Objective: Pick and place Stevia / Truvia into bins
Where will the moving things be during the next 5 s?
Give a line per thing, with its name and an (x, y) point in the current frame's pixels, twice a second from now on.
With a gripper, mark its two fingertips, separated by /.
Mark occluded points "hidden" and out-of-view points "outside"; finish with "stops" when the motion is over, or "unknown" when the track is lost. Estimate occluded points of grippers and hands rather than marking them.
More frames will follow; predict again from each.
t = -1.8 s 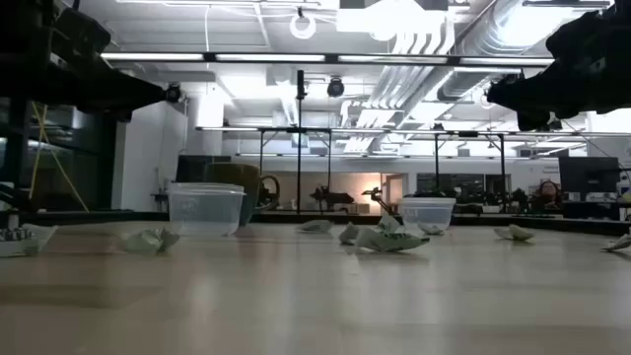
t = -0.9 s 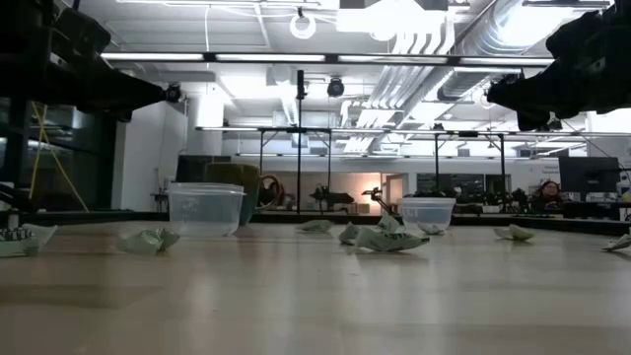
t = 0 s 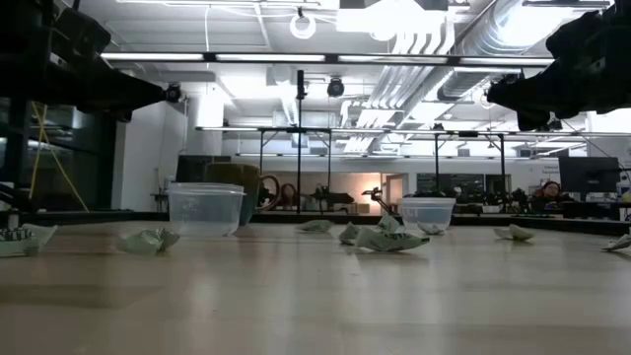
crumpled pale green sweetener packet: (514, 233) (514, 233) (514, 233) (514, 233) (514, 233) (514, 233) (514, 233) (514, 233) (514, 233) (524, 234) (528, 234)
robot's right gripper: (489, 99)/(488, 100) (489, 99)/(488, 100) (489, 99)/(488, 100) (488, 93)/(487, 94) (484, 92)/(483, 93) (466, 93)/(463, 101) (451, 74)/(454, 84) (424, 106)/(436, 111) (463, 188)/(482, 196) (490, 228)/(512, 234) (502, 237)/(521, 240)

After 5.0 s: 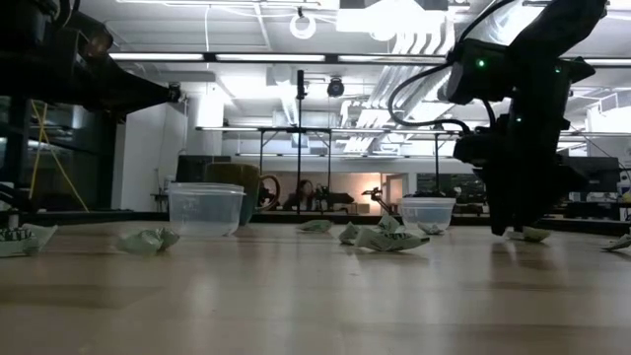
crumpled pale green sweetener packet: (528, 234) (545, 235) (497, 211) (438, 180) (425, 191) (425, 207) (425, 222) stops
crumpled pale green sweetener packet: (430, 229) (430, 229) (430, 229) (430, 229) (430, 229) (430, 229) (430, 229) (430, 229) (430, 229) (414, 203) (421, 212)
robot's right gripper: (502, 237)/(521, 240) (528, 243)/(534, 243) (490, 224)/(490, 224) (415, 171)/(415, 171) (418, 187)/(419, 187) (393, 174)/(401, 178) (411, 193)/(409, 191) (425, 209)/(423, 207) (431, 241)/(431, 237) (412, 207)/(412, 207) (417, 186)/(418, 186)

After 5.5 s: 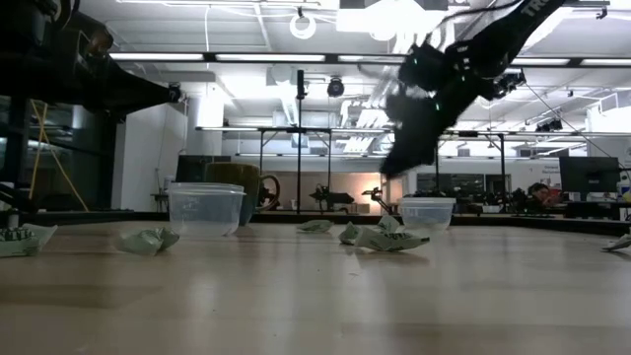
crumpled pale green sweetener packet: (388, 226) (388, 226) (387, 228) (400, 215) (413, 203) (421, 204) (421, 216) stops
crumpled pale green sweetener packet: (314, 226) (314, 226) (314, 226) (314, 226) (314, 226) (314, 226) (314, 226) (314, 226) (317, 220) (370, 199) (422, 189)
robot's right gripper: (379, 171)/(383, 177) (375, 209)/(368, 203) (381, 235)/(376, 230) (386, 206)/(386, 206) (417, 186)/(418, 186) (392, 178)/(398, 179) (326, 180)/(328, 178) (316, 222)/(319, 220) (321, 228)/(322, 227) (372, 169)/(372, 169) (428, 190)/(430, 189)

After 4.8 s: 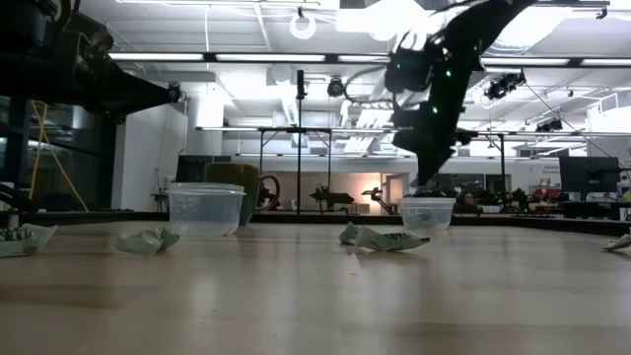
crumpled pale green sweetener packet: (420, 183) (425, 197) (430, 210) (432, 215) stops
crumpled pale green sweetener packet: (353, 235) (353, 235) (353, 235) (326, 214) (280, 179) (237, 164) (206, 226) stops
green sweetener packet with dark lettering: (390, 240) (390, 240) (390, 240) (390, 240) (390, 240) (390, 240) (390, 240) (390, 240) (390, 240) (374, 234) (290, 201)
robot's right gripper: (422, 183)/(423, 183) (407, 186)/(415, 185) (352, 175)/(341, 175) (354, 237)/(342, 232) (290, 182)/(290, 181) (229, 151)/(229, 151) (217, 154)/(219, 153) (316, 184)/(306, 196) (375, 223)/(361, 220) (385, 254)/(371, 250) (267, 198)/(267, 197)

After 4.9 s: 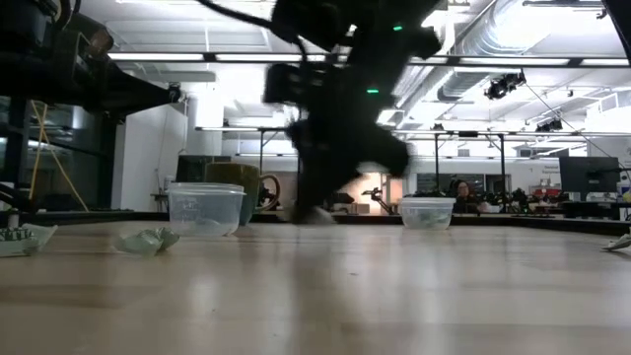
green sweetener packet with dark lettering: (306, 214) (228, 148) (214, 202) (208, 224) stops
crumpled pale green sweetener packet: (622, 243) (622, 243) (622, 243) (622, 243) (622, 243) (622, 243) (621, 242) (530, 193) (330, 106) (238, 158) (206, 204)
robot's right gripper: (296, 221)/(295, 220) (220, 142)/(220, 142) (207, 152)/(208, 152) (256, 132)/(255, 137) (494, 160)/(485, 163) (603, 201)/(595, 203) outside (556, 235)/(556, 235) (332, 107)/(332, 108) (231, 144)/(231, 144) (218, 149)/(221, 150)

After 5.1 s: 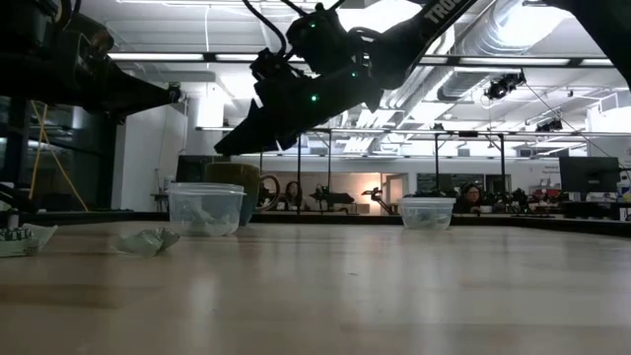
green sweetener packet with dark lettering: (22, 241) (22, 241) (22, 241) (22, 241) (22, 241) (22, 241) (22, 241) (25, 241) (62, 221) (148, 181) (205, 166)
robot's left gripper: (168, 101)/(165, 96) (168, 101)/(165, 96) (168, 100)/(166, 95) (169, 98)/(165, 92) (168, 47)/(124, 12) (152, 96)/(118, 53) (64, 196)/(19, 181) (37, 245)/outside (10, 249)/(3, 250) (193, 149)/(193, 150) (215, 172)/(216, 174)
robot's right gripper: (218, 146)/(223, 148) (330, 126)/(331, 130) (444, 78)/(443, 84) (483, 64)/(479, 70) (481, 81)/(478, 86) (480, 87)/(478, 92) (482, 99)/(480, 103) stops

